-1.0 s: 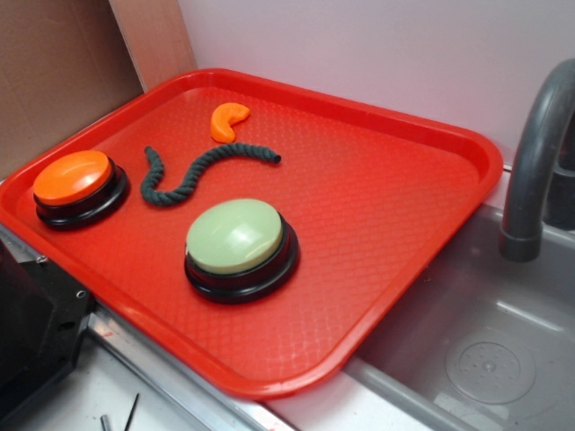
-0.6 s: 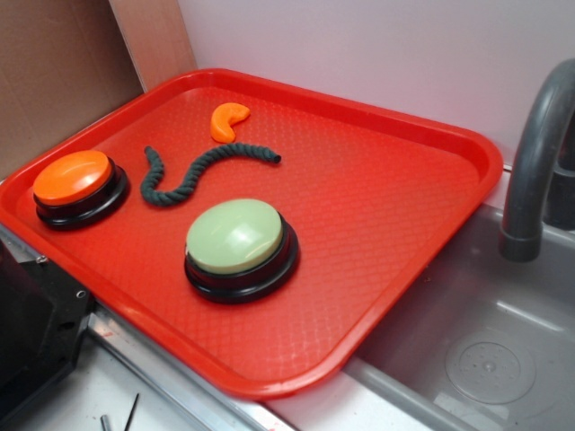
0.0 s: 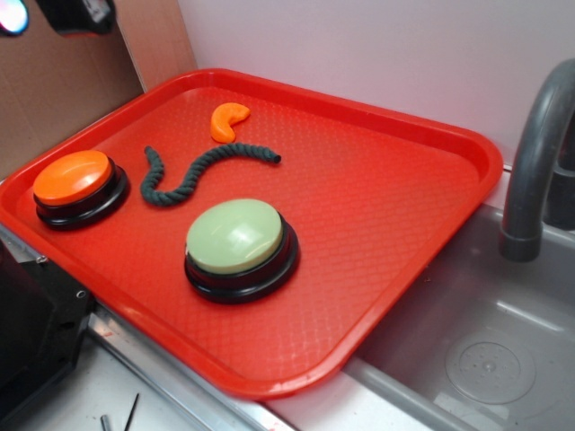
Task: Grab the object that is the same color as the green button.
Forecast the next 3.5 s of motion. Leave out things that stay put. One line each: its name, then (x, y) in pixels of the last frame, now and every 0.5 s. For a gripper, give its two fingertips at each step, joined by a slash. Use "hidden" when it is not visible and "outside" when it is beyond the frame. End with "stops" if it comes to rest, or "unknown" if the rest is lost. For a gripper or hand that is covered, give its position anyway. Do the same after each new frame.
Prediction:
dark green rope: (198, 169) (198, 169) (198, 169) (197, 170) (197, 171) (186, 146) (175, 121) (166, 101)
robot's right gripper: (30, 31)/(98, 30) (115, 85)/(176, 79) (163, 128)/(216, 126) (195, 171)/(246, 170) (213, 171)/(249, 172) (224, 176)/(243, 178) (222, 159)/(238, 160) (170, 80)/(186, 80)

